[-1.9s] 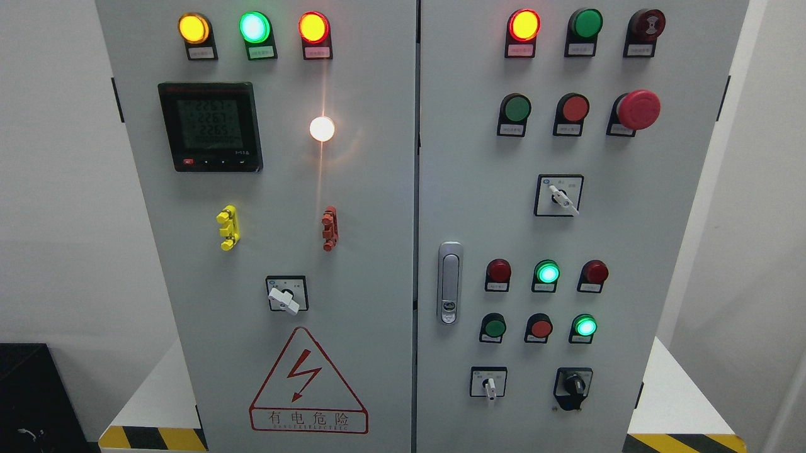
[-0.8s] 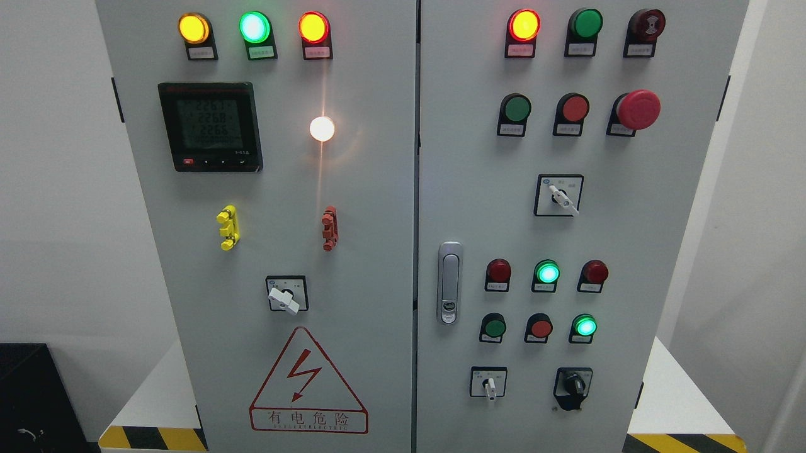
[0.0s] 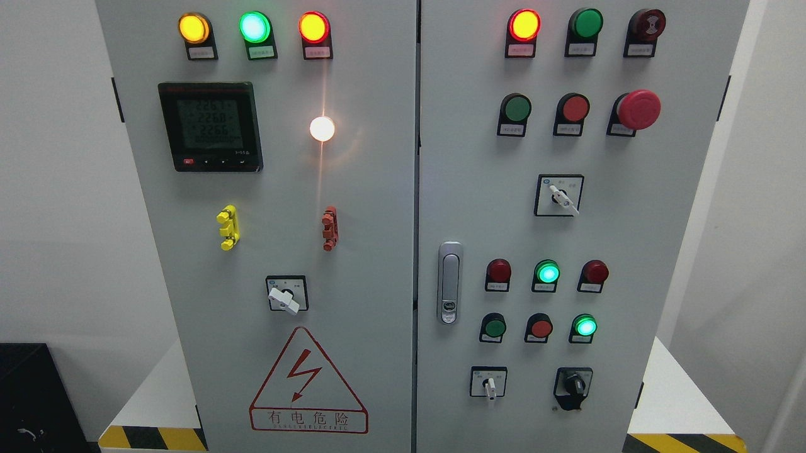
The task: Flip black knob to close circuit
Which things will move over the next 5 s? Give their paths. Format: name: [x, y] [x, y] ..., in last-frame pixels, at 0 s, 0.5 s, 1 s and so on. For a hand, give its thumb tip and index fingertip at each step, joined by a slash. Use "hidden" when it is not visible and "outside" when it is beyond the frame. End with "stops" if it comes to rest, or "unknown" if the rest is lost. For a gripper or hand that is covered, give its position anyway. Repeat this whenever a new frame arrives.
grey robot hand: outside outside outside outside outside outside outside outside [546, 447]/[594, 441] [552, 433]/[599, 428] [555, 421]/[601, 418]

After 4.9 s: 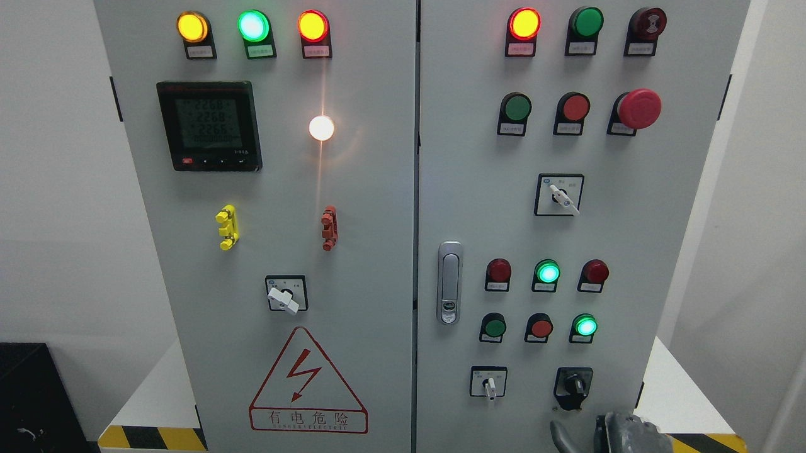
grey robot hand: [554, 423]/[601, 419] [557, 409]/[604, 410] [560, 405]/[608, 402] [564, 403]/[612, 398] [569, 403]/[618, 398] [574, 403]/[622, 397] [577, 403]/[626, 396] [579, 403]/[627, 396] [579, 403]/[628, 395] [575, 401]/[624, 393] [568, 402]/[617, 393]

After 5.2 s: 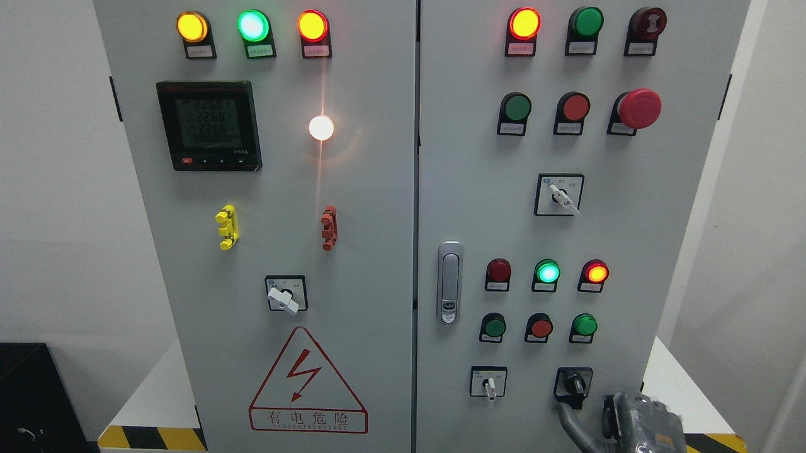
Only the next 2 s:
grey robot hand: [562, 405]/[608, 398] [550, 421]/[597, 413] [547, 435]/[592, 428] [545, 448]/[587, 443] [577, 444]/[620, 451]

